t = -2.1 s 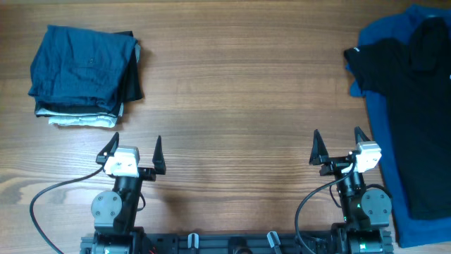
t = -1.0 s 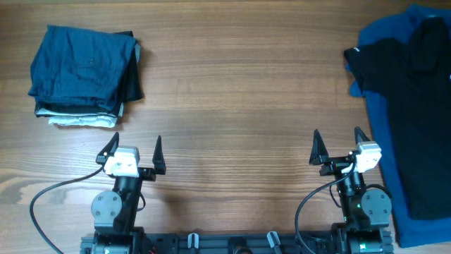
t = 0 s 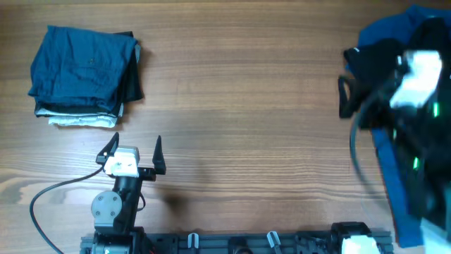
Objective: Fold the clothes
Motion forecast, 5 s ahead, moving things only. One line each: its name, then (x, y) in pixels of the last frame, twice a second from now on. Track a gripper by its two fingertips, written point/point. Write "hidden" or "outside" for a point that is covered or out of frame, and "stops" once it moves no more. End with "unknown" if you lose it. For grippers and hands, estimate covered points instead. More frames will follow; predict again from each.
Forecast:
robot's right gripper: (342, 76)/(389, 75) (334, 38)/(373, 40) (353, 56)/(379, 61) (345, 51)/(367, 53) (340, 57)/(359, 58) (343, 56)/(354, 56) (347, 56)/(352, 56) (356, 44)/(356, 44) (340, 49)/(355, 50) (336, 55)/(351, 55) (340, 56)/(347, 56)

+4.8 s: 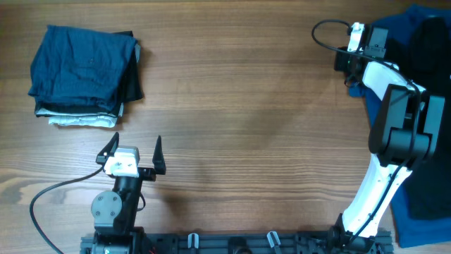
black polo shirt: (419, 113) (419, 113) (421, 111) (375, 108) (334, 107) (315, 113) (311, 114) stops
blue polo shirt: (413, 121) (413, 121) (413, 121) (407, 119) (400, 116) (391, 115) stops
robot's left gripper: (118, 133)/(157, 136) (118, 133)/(157, 136) (118, 133)/(157, 136) (118, 133)/(157, 136) (118, 133)/(157, 136) (118, 133)/(157, 136) (118, 133)/(157, 136) (118, 133)/(157, 136) (120, 132)/(159, 136) (132, 122)/(168, 127) (149, 102)/(180, 103)
robot's right gripper: (341, 56)/(347, 56) (344, 55)/(344, 55) (360, 39)/(361, 39) (310, 42)/(311, 42) (179, 97)/(179, 96) (175, 101)/(179, 98) (184, 97)/(194, 92) (223, 103)/(223, 103) (218, 105)/(219, 105) (218, 99)/(219, 99) (222, 94)/(224, 93)

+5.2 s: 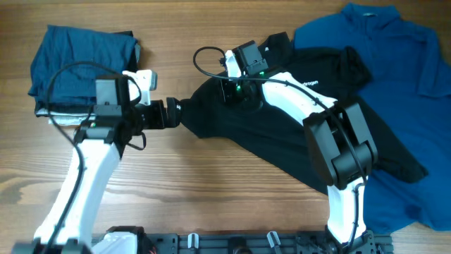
black polo shirt: (311, 114) (311, 114) (311, 114) (311, 115) (310, 115) (309, 116) (308, 116) (307, 116) (306, 116) (292, 118) (271, 123)
robot's left gripper: (153, 108)/(182, 107) (158, 117)/(185, 115) (181, 111)/(182, 111) (207, 119)/(207, 119) (205, 127)/(205, 127) (205, 126)/(205, 126) (202, 123)/(202, 123) (193, 128)/(193, 128) (184, 128)/(184, 128) (166, 132)/(166, 132) (142, 140)/(142, 140)
robot's right gripper: (216, 95)/(219, 94) (215, 98)/(218, 97) (221, 94)/(222, 94) (227, 89)/(229, 90) (241, 85)/(248, 86) (351, 87)/(358, 91) (360, 108)/(366, 112) (373, 89)/(386, 97) (375, 102)/(376, 102) (396, 93)/(396, 93) (405, 89)/(405, 89)

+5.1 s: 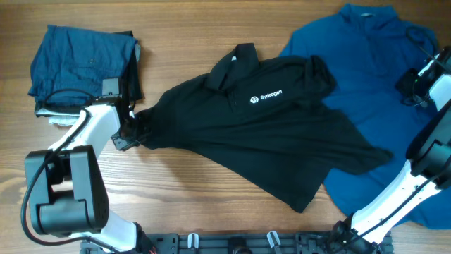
black polo shirt: (266, 124) (266, 124) (266, 124) (266, 124) (266, 124) (266, 124) (266, 124) (266, 124) (266, 124) (258, 122) (250, 120)
robot's left gripper: (142, 140)/(142, 140) (182, 81)/(183, 81) (210, 88)/(210, 88) (208, 96)/(222, 104) (210, 78)/(222, 90) (207, 74)/(222, 88) (198, 65)/(215, 78) (207, 73)/(217, 80) (213, 75)/(215, 76) (184, 60)/(184, 60) (146, 49)/(158, 47)
robot's right gripper: (405, 88)/(406, 89) (403, 78)/(412, 85) (351, 82)/(360, 87) (340, 78)/(359, 89) (337, 70)/(364, 86) (347, 29)/(375, 42) stops

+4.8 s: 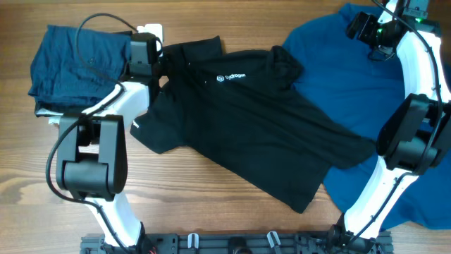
blue polo shirt: (381, 114) (381, 114) (381, 114) (381, 114) (381, 114) (381, 114) (381, 114) (381, 114) (385, 117) (394, 121) (395, 122)
robot's left gripper: (159, 52)/(161, 52) (148, 50)/(167, 44) (171, 74)/(171, 74) (207, 88)/(207, 88) (201, 101)/(203, 100) (198, 102)/(204, 101) (198, 105)/(201, 105) (198, 105)/(201, 105) (191, 112)/(192, 111) (186, 112)/(187, 111) (186, 112)/(186, 112)
robot's right gripper: (347, 29)/(375, 42) (347, 29)/(375, 42) (349, 25)/(375, 41) (356, 16)/(361, 49) (337, 81)/(338, 81) (315, 83)/(316, 83) (304, 99)/(304, 99) (300, 105)/(300, 105) (361, 90)/(361, 90) (411, 74)/(413, 74) (352, 95)/(352, 95)

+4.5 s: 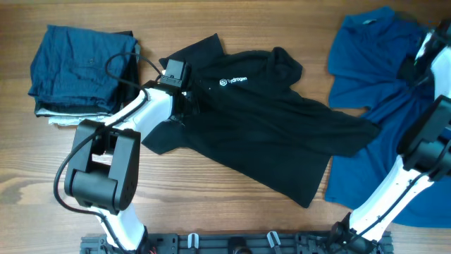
blue polo shirt: (394, 121) (395, 122) (397, 122) (397, 123) (398, 123) (399, 123) (402, 118) (406, 111) (410, 105) stops
robot's right gripper: (411, 74)/(413, 74) (352, 95)/(352, 95) (350, 72)/(352, 73) (376, 31)/(388, 35) (408, 104)/(408, 104) (364, 162)/(364, 162) (367, 170)/(367, 170) (437, 175)/(437, 176) (412, 119)/(412, 120) (386, 121)/(386, 121) (411, 97)/(412, 97)

